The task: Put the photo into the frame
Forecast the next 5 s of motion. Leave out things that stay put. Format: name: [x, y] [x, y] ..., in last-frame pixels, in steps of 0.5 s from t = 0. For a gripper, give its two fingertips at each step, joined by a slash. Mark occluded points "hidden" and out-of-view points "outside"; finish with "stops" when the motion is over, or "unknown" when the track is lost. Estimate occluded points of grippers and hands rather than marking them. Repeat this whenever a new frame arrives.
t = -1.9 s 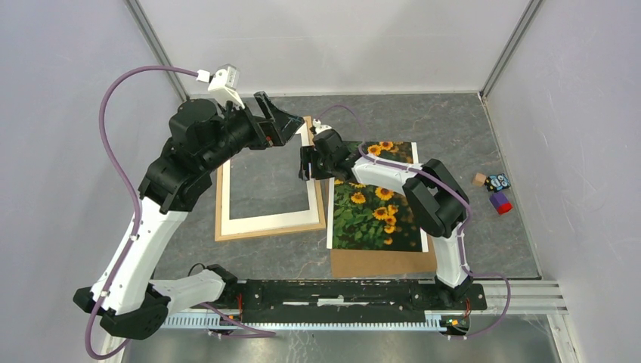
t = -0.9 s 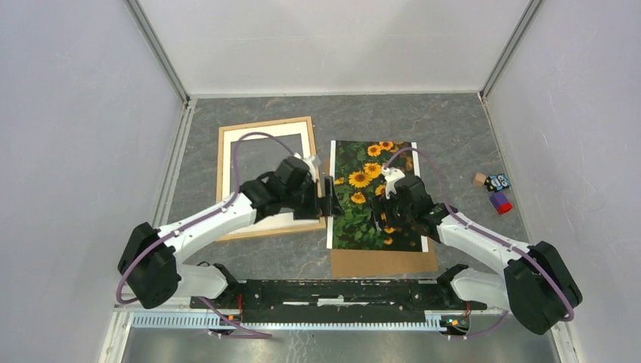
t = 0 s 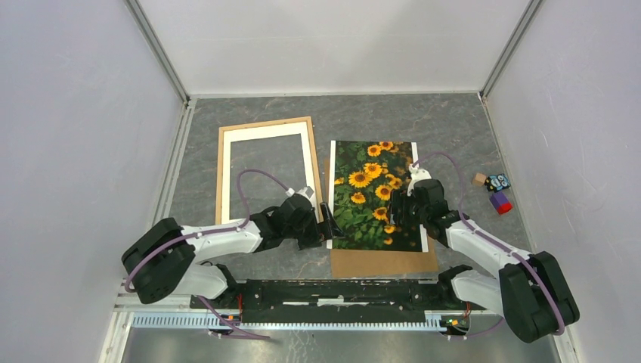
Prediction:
sunflower photo: [376, 195] [376, 195] [377, 193] [381, 188] [384, 188] [385, 188] [386, 189] [390, 187] [345, 156] [245, 149] [266, 175]
robot's left gripper: [322, 243]/[344, 234] [332, 239]/[344, 233] [337, 235]/[340, 234] [340, 217]/[340, 217] [338, 216]/[338, 216] [339, 216]/[339, 216] [340, 216]/[340, 217] [323, 207]/[347, 215] [280, 162]/[311, 168] [243, 155]/[275, 156] [252, 157]/[286, 160]
robot's right gripper: [386, 213]/[408, 212] [384, 212]/[405, 210] [385, 211]/[406, 209] [381, 191]/[406, 190] [350, 145]/[375, 150] [350, 158]/[366, 161] [357, 164]/[363, 166] [365, 161]/[365, 161] [325, 136]/[325, 136] [252, 132]/[252, 132] [290, 158]/[290, 158]

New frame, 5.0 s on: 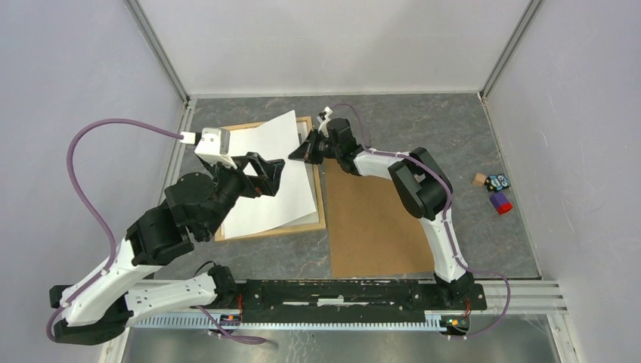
robot's left gripper: [252, 157]/[285, 160] [257, 158]/[291, 161] [261, 159]/[294, 163] [260, 160]/[293, 163] [261, 161]/[294, 165] [275, 170]/[308, 177] [297, 200]/[326, 207] [313, 230]/[338, 230] [323, 242]/[346, 238] [327, 246]/[349, 239] [335, 242]/[356, 233]
robot's right gripper: [289, 157]/[289, 157] [293, 159]/[293, 159] [294, 159]/[294, 159] [292, 164]/[298, 166] [293, 158]/[311, 157] [327, 169]/[352, 160] [361, 215]/[385, 205] [389, 211]/[415, 209] [404, 207]/[431, 210] [403, 207]/[428, 210] [401, 205]/[425, 206]

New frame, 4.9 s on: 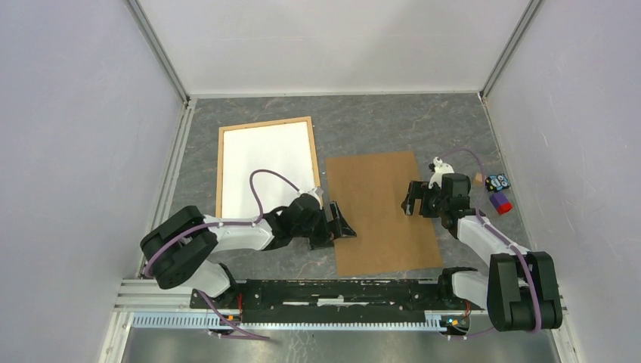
brown backing board: [381, 212] [373, 213] [369, 214] [369, 214] [373, 213] [370, 212] [367, 212] [370, 211] [367, 211] stops
robot's left gripper: [335, 243]/[355, 234] [361, 215]/[381, 206] [338, 222]/[360, 213] [319, 244]/[344, 237] [328, 241]/[353, 234] [346, 216]/[370, 209] [315, 242]/[340, 237] [322, 244]/[345, 238] [334, 235]/[358, 228] [334, 224]/[358, 218] [302, 244]/[328, 237]
robot's right gripper: [401, 205]/[425, 206] [396, 208]/[418, 209] [393, 209]/[416, 210] [392, 211]/[416, 212] [395, 208]/[419, 210] [391, 208]/[413, 210] [390, 218]/[415, 217] [391, 223]/[417, 221] [390, 223]/[415, 222] [391, 226]/[417, 226] [396, 240]/[421, 237]

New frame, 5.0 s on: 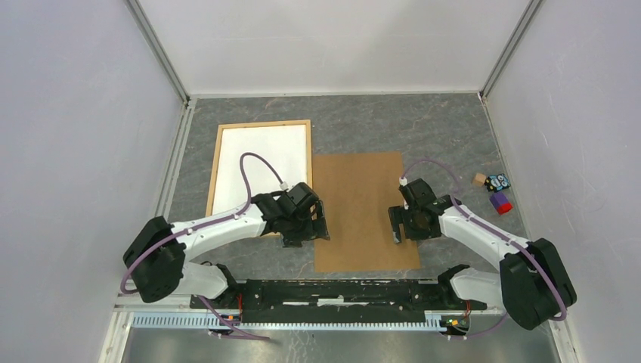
brown backing board: [363, 211] [365, 209] [367, 208] [368, 206] [365, 201] [356, 196] [338, 195] [331, 194] stops
robot's left gripper: [302, 244]/[328, 237] [315, 251]/[339, 240] [323, 250]/[345, 238] [324, 246]/[347, 234] [323, 240]/[346, 228] [313, 233]/[336, 221] [290, 232]/[313, 218] [278, 222]/[304, 212] [291, 210]/[314, 199] [286, 211]/[307, 198] [287, 209]/[308, 196]
robot's right gripper: [396, 240]/[421, 237] [394, 241]/[419, 237] [395, 238]/[420, 235] [395, 234]/[420, 232] [393, 231]/[418, 230] [384, 227]/[407, 226] [367, 226]/[388, 225] [357, 231]/[378, 228] [363, 228]/[383, 225] [367, 221]/[385, 220] [364, 217]/[376, 218]

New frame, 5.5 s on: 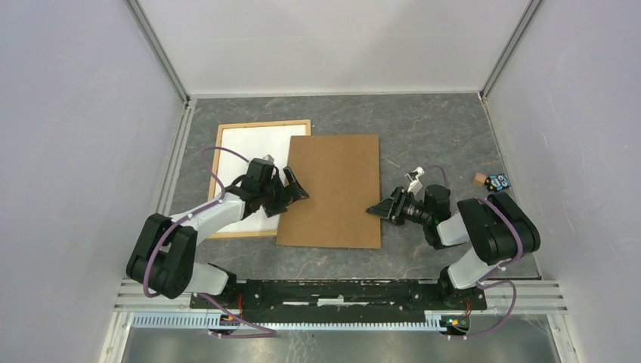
sunflower photo: [261, 178] [261, 178] [261, 178] [261, 178] [274, 179] [290, 181] [307, 183] stops
wooden picture frame: [261, 178] [261, 178] [261, 178] [261, 178] [274, 179] [290, 181] [307, 183] stops
brown backing board: [332, 190] [330, 181] [328, 173] [321, 122] [319, 124] [318, 145] [318, 166] [316, 170] [315, 172] stops
robot's left gripper: [287, 209]/[308, 197] [290, 207]/[311, 194] [241, 166]/[259, 147] [195, 172]/[207, 149] [213, 173]/[222, 151] [244, 169]/[255, 148] [257, 177]/[265, 154] stops
robot's right gripper: [365, 210]/[369, 213] [359, 205]/[359, 205] [360, 193]/[360, 193] [353, 149]/[353, 149] [344, 143]/[344, 143] [345, 174]/[345, 174] [345, 180]/[345, 180] [344, 184]/[344, 184] [342, 186]/[342, 186] stops

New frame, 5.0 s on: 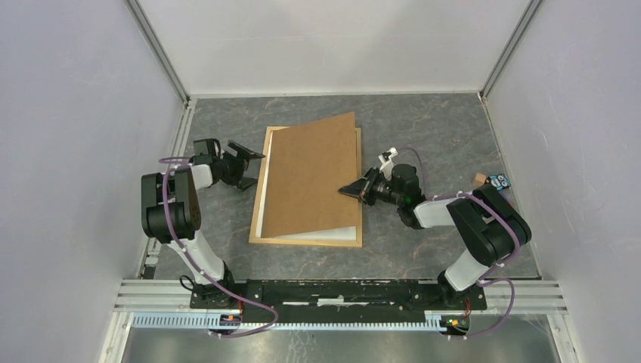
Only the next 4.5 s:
robot's right gripper: [339, 190]/[339, 190] [337, 192]/[337, 192] [334, 191]/[339, 196] [333, 188]/[344, 193] [326, 188]/[343, 191] [325, 185]/[345, 184] [326, 182]/[348, 179] [330, 183]/[353, 179] [331, 176]/[356, 172] [332, 171]/[356, 167]

